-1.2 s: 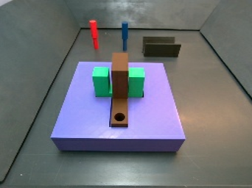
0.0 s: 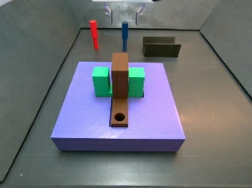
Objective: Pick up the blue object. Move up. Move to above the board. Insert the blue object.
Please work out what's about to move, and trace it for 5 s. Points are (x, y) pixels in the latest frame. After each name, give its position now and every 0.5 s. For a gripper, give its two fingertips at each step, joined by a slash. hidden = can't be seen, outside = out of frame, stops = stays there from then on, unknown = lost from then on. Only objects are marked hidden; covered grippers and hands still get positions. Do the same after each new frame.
blue peg: (125, 35) (125, 35) (122, 35) (121, 35) (120, 35) (119, 35) (120, 24) hidden hidden hidden hidden
gripper: (136, 24)/(112, 24) (135, 29)/(111, 29) (133, 34)/(110, 33) (126, 34)/(115, 33) (126, 34)/(115, 33) (125, 34)/(115, 33) (125, 21)/(114, 20) outside outside outside outside

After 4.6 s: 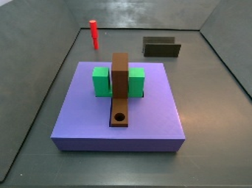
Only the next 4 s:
blue peg: hidden hidden (122, 4) (123, 24) (124, 49) (125, 75) (123, 88) (121, 95) (119, 97)
gripper: outside outside outside (155, 19)/(123, 19) (149, 61)/(122, 59) (140, 82)/(116, 78) (133, 91)/(109, 88) (132, 99)/(109, 95) (129, 103)/(107, 99)

